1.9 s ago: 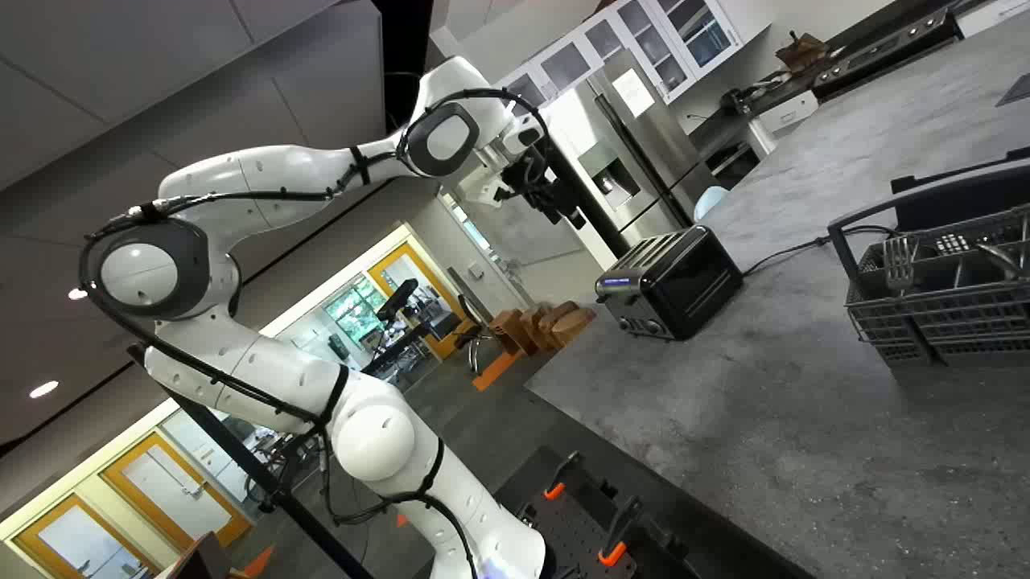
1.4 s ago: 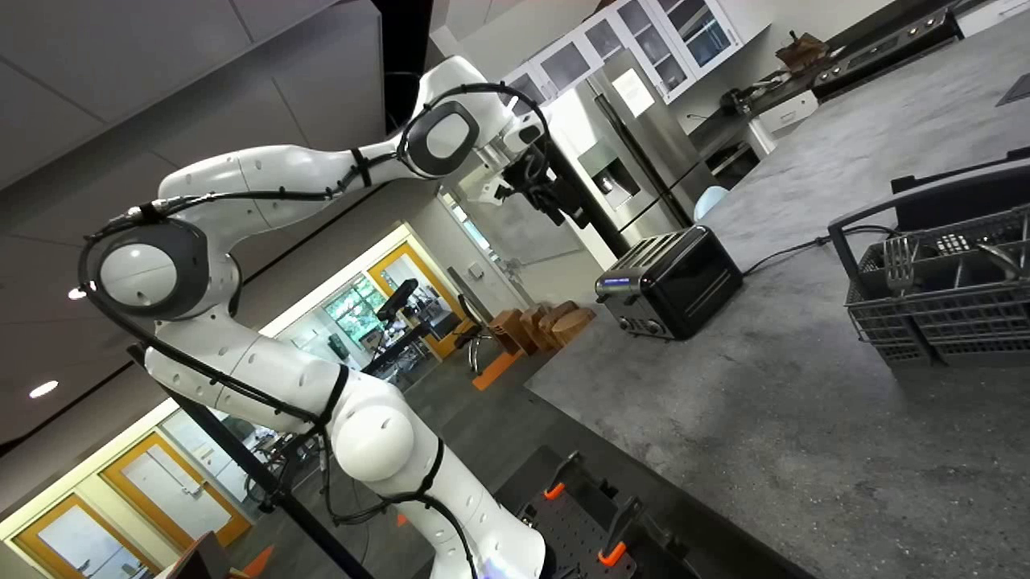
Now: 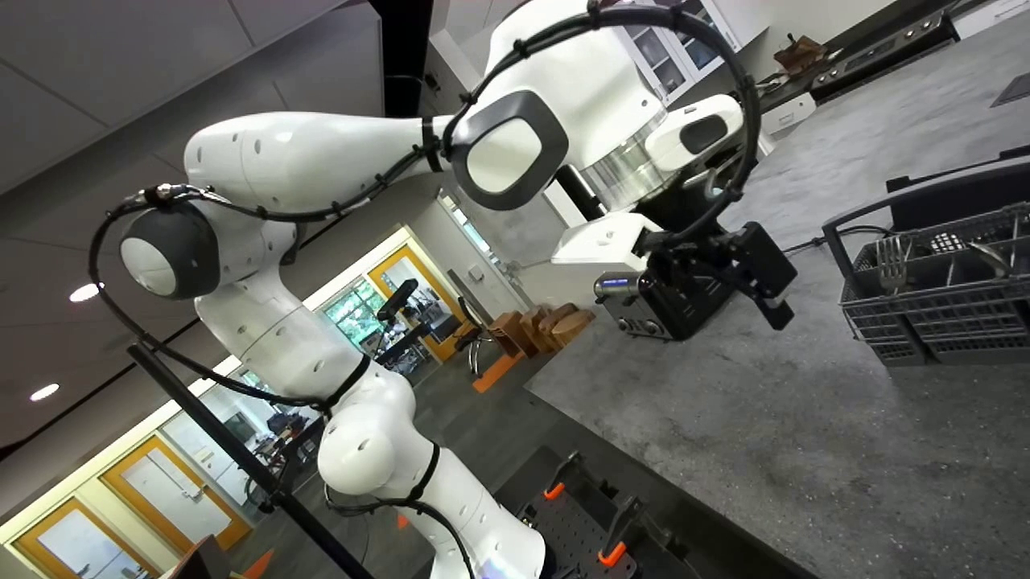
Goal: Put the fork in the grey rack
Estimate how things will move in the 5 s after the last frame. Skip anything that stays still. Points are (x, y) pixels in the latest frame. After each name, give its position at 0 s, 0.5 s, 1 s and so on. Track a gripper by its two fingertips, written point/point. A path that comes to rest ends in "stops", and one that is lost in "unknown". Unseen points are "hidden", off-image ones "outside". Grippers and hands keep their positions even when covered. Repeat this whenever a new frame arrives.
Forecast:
gripper: (783, 319)/(712, 312) (804, 308)/(729, 306) (936, 305)/(818, 323) outside/(974, 391) outside/(1021, 412) outside/(1008, 406) outside/(1027, 424) outside outside outside outside

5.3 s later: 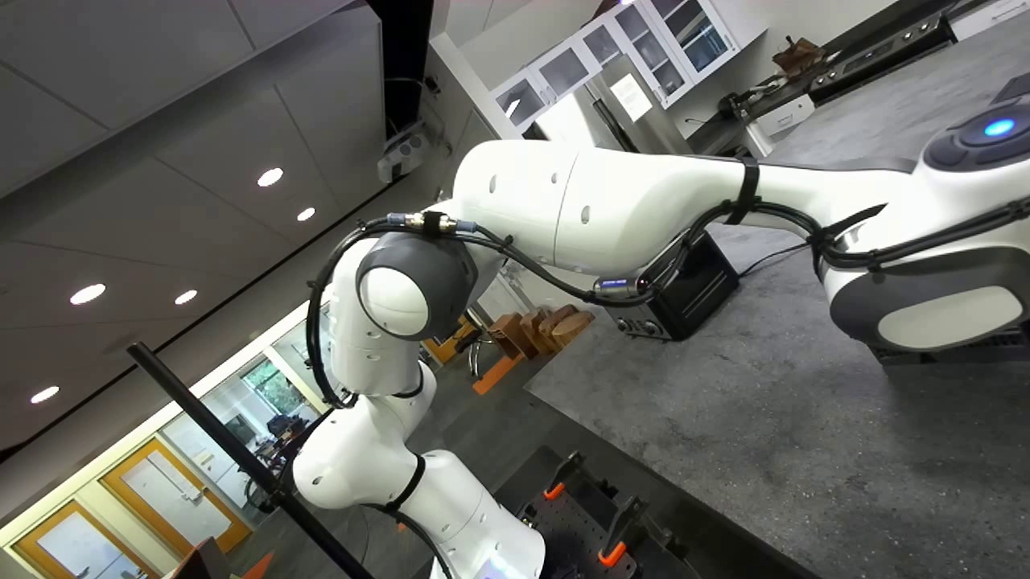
gripper: outside outside outside outside outside (1019, 86)/(983, 104) (977, 72)/(945, 90) (982, 66)/(951, 85) (973, 70)/(942, 87) (936, 94)/(909, 111) (954, 104)/(927, 122)

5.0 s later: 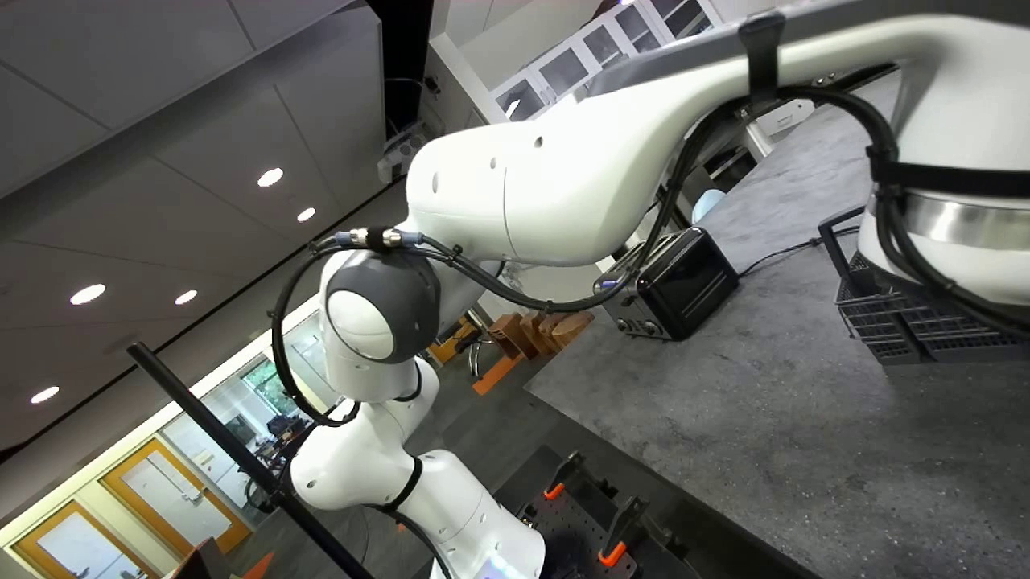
gripper: (954, 104)/(927, 122) (984, 118)/(955, 134) (1008, 136)/(977, 151) (1027, 146)/(994, 160) outside/(1009, 175) outside/(978, 188) outside/(965, 118) (1014, 9)/(885, 74) (934, 20)/(824, 75) (940, 59)/(828, 113) (943, 62)/(830, 116)

